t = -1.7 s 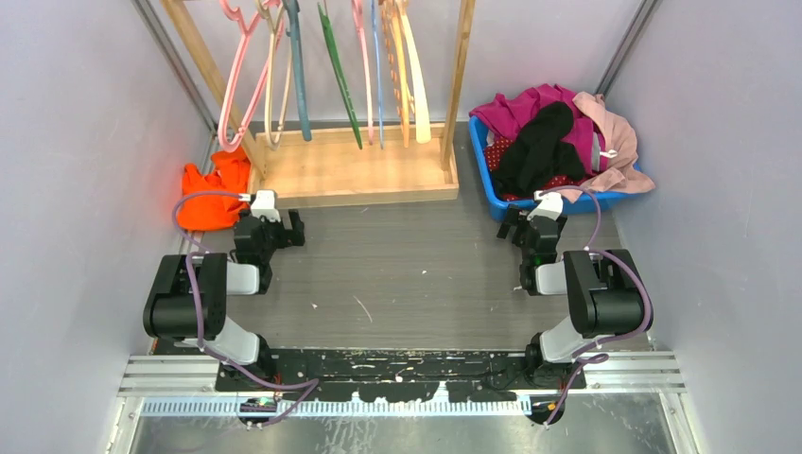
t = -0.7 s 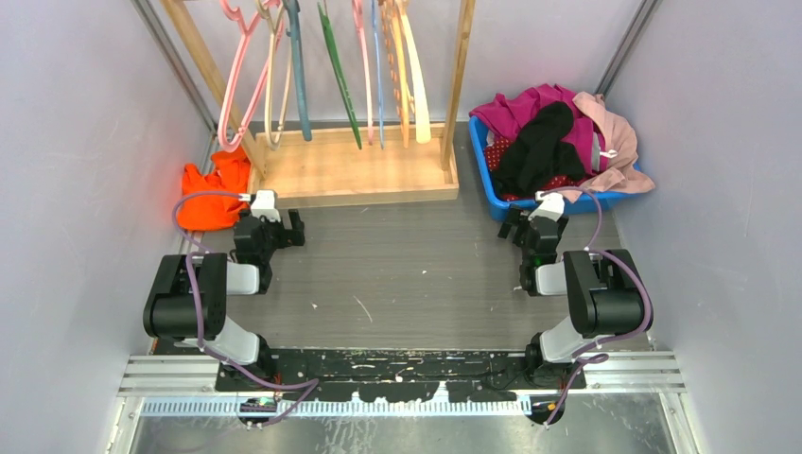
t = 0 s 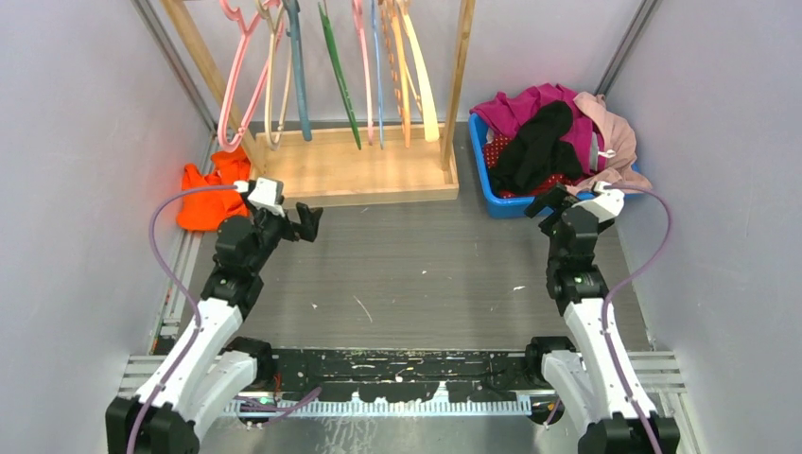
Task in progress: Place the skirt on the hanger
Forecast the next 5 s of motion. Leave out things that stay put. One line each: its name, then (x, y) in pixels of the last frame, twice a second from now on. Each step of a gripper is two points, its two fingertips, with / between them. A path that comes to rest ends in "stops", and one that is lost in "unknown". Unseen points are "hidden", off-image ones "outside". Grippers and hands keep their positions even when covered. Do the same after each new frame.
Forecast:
black skirt: (539, 153) (539, 153) (539, 153) (539, 153) (539, 153) (533, 153) (513, 186) (470, 221) (448, 234) (449, 242) (441, 242)
robot's left gripper: (285, 197)/(320, 207) (276, 202)/(306, 197) (299, 244)/(325, 227) (323, 254)/(348, 237) (323, 247)/(350, 235) (329, 246)/(332, 245) (329, 247)/(333, 246) (323, 253)/(333, 251) (326, 276)/(338, 273) (368, 255)/(382, 258) (389, 241)/(403, 250)
robot's right gripper: (540, 196)/(572, 217) (513, 215)/(542, 235) (519, 223)/(547, 242) (523, 160)/(543, 175) (520, 168)/(539, 179) (520, 171)/(521, 171) (536, 129)/(536, 130) (498, 143)/(498, 143) (449, 197)/(450, 197) (450, 193)/(450, 193) (454, 203)/(454, 203)

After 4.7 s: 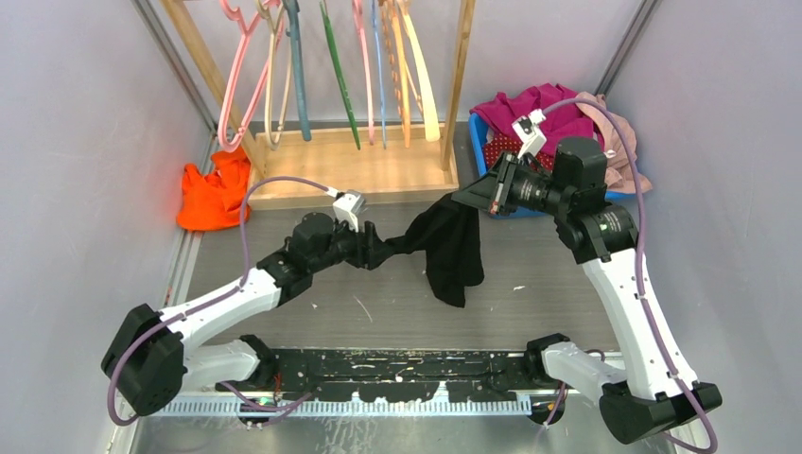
black skirt: (447, 245) (434, 241) (422, 237) (402, 223) (382, 194) (376, 247) (375, 266) stops
robot's left gripper: (379, 243)/(393, 250) (400, 244)/(413, 254) (411, 243)/(411, 243) (345, 185)/(345, 185) (314, 161)/(314, 161) (314, 313)/(326, 312) (310, 290)/(333, 286) (308, 264)/(344, 259) (312, 271)/(347, 264) stops
robot's right gripper: (454, 196)/(454, 196) (454, 205)/(455, 205) (456, 210)/(456, 210) (456, 187)/(456, 187) (447, 146)/(447, 147) (448, 284)/(465, 289) (446, 269)/(461, 274) (447, 151)/(454, 151) (381, 89)/(387, 90) (371, 77)/(381, 79) (374, 74)/(383, 76)

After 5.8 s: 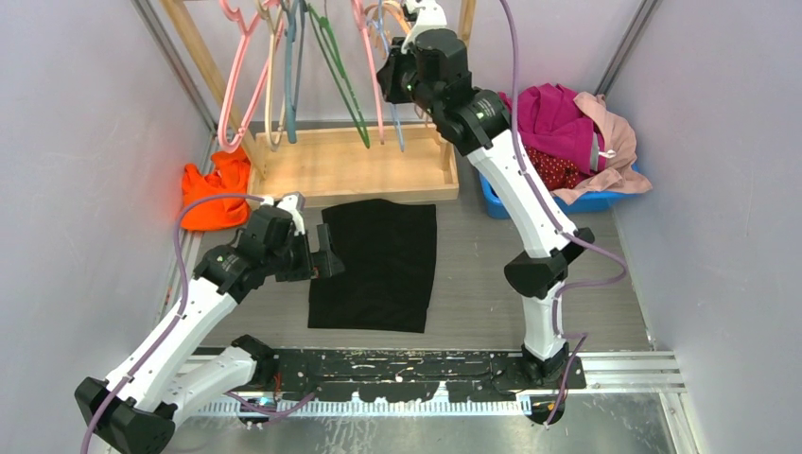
light blue wire hanger: (392, 78) (411, 83) (443, 157) (435, 252) (388, 290) (359, 313) (361, 317) (362, 316) (364, 314) (366, 313) (369, 310)
robot's left gripper: (310, 271)/(343, 267) (310, 271)/(343, 267) (309, 272)/(343, 267) (303, 269)/(338, 264) (295, 280)/(329, 275) (301, 293)/(329, 290) (318, 314)/(338, 316) (325, 313)/(349, 316) (328, 315)/(351, 316) (343, 309)/(345, 309) (337, 301)/(339, 301)
robot's right gripper: (377, 76)/(379, 76) (395, 78)/(396, 77) (443, 155)/(444, 154) (436, 261)/(437, 261) (394, 297)/(394, 296) (378, 321)/(378, 321) (380, 320)/(380, 320) (380, 316)/(380, 316) (382, 313)/(383, 313) (384, 314)/(385, 313) (390, 306)/(391, 306)

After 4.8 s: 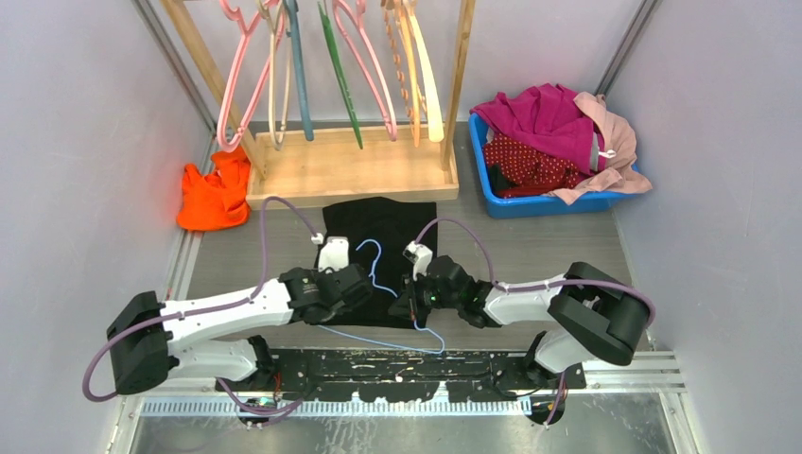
black skirt: (376, 262) (376, 262) (376, 260) (375, 261) (373, 265) (372, 268) (370, 271) (365, 277) (360, 281) (354, 282) (353, 282)
light blue wire hanger: (370, 311) (367, 307) (368, 309) (371, 304) (377, 296) (383, 300) (388, 294) (379, 277) (370, 268) (373, 269) (363, 260)
robot's left gripper: (337, 298)/(337, 298) (330, 313)/(347, 315) (346, 306)/(350, 306) (332, 300)/(333, 300) (326, 300)/(327, 300) (328, 293)/(329, 293) (322, 287)/(322, 287) (319, 306)/(320, 306) (308, 313)/(320, 312) (302, 309)/(323, 307) (306, 309)/(324, 306)
robot's right gripper: (390, 310)/(391, 310) (388, 305)/(389, 305) (389, 308)/(390, 308) (390, 305)/(390, 305) (393, 298)/(394, 298) (402, 304)/(403, 303) (409, 297)/(410, 296) (400, 273)/(401, 272) (388, 269)/(389, 268) (396, 272)/(398, 271) (383, 262)/(384, 261)

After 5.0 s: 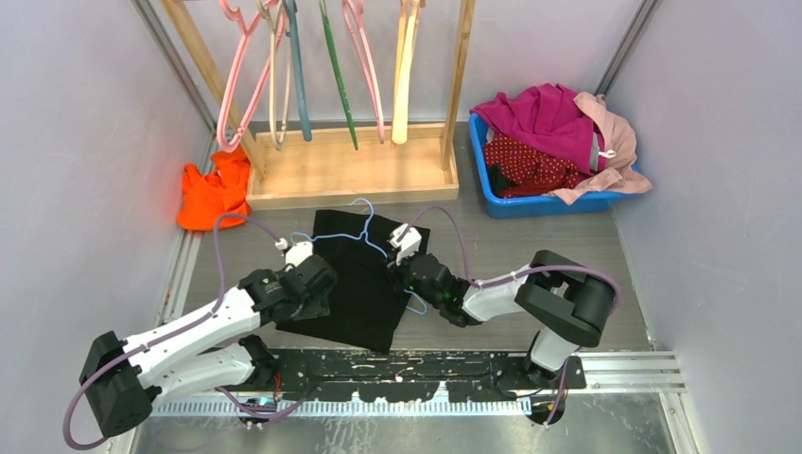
black skirt: (353, 282) (355, 279) (369, 267) (407, 260) (443, 217) (424, 174) (441, 128) (436, 84) (428, 93) (432, 103) (434, 105)
light blue wire hanger: (362, 260) (365, 252) (383, 234) (424, 228) (461, 189) (442, 121) (451, 82) (463, 63) (444, 65) stops
robot's left gripper: (306, 309)/(324, 306) (304, 309)/(321, 307) (302, 306)/(319, 303) (302, 287)/(320, 283) (300, 286)/(318, 283) (299, 286)/(316, 282) (298, 289)/(315, 285) (297, 290)/(314, 286) (296, 290)/(314, 287) (288, 291)/(323, 285) (312, 288)/(350, 286)
robot's right gripper: (383, 262)/(384, 261) (386, 253)/(387, 252) (394, 236)/(395, 235) (437, 238)/(439, 237) (462, 194)/(464, 193) (444, 133)/(446, 132) (458, 102)/(460, 102) (461, 57)/(463, 57) (440, 64)/(442, 64) (452, 103)/(486, 102) (552, 130)/(575, 143)

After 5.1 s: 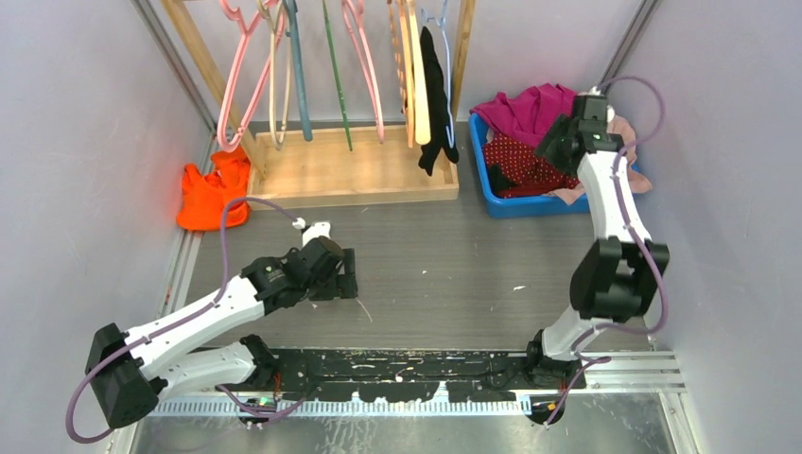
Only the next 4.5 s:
magenta skirt: (544, 123) (544, 123) (544, 123) (544, 123) (544, 123) (555, 124) (543, 200) (500, 219) (453, 229) (419, 247)
robot's left gripper: (318, 289)/(355, 287) (319, 289)/(356, 288) (316, 287)/(353, 285) (316, 286)/(353, 285) (315, 288)/(351, 286) (314, 288)/(350, 286) (306, 287)/(342, 286) (297, 290)/(333, 288) (296, 284)/(333, 281) (289, 291)/(324, 284)
robot's right gripper: (538, 155)/(558, 167) (535, 152)/(555, 164) (542, 128)/(568, 142) (548, 142)/(576, 156) (564, 137)/(565, 138) (587, 91)/(589, 92) (585, 123)/(587, 123) (520, 156)/(521, 156) (435, 188)/(436, 188) (351, 265)/(362, 261)

